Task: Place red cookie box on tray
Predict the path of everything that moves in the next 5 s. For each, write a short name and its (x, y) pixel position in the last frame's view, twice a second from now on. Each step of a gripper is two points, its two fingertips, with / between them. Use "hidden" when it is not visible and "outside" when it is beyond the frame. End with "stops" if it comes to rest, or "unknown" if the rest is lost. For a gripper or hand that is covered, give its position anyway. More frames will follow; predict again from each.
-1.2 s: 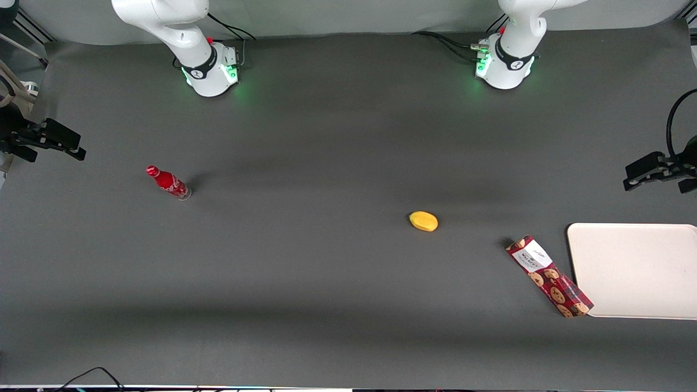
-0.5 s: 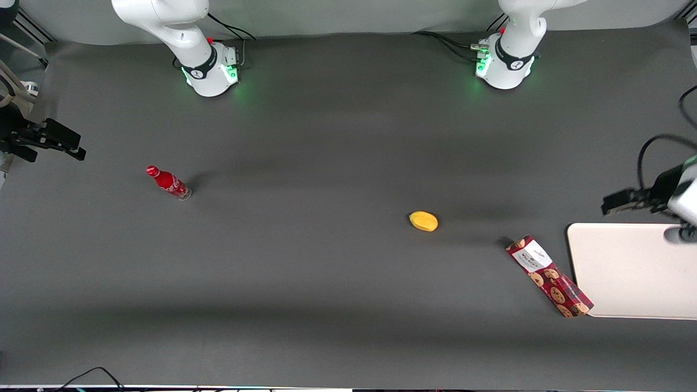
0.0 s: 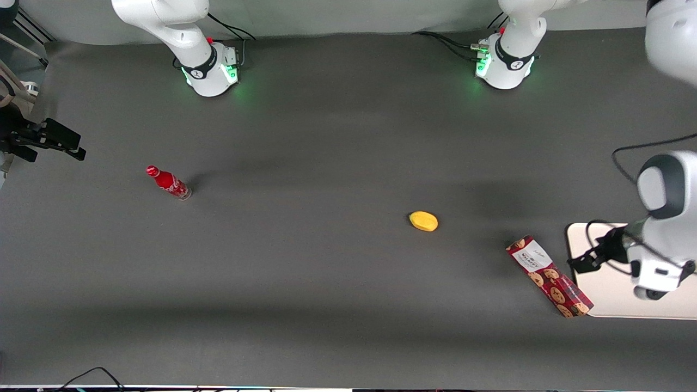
red cookie box: (550, 277) (550, 277) (550, 277) (604, 266) (660, 255) hidden (689, 254) (690, 257) stops
gripper: (570, 262)/(596, 243) (552, 282)/(572, 262) (542, 285)/(556, 270) (545, 279)/(547, 277) (614, 260)/(617, 259) outside (688, 255)/(691, 255) (693, 263)/(696, 263) (686, 264)/outside outside outside

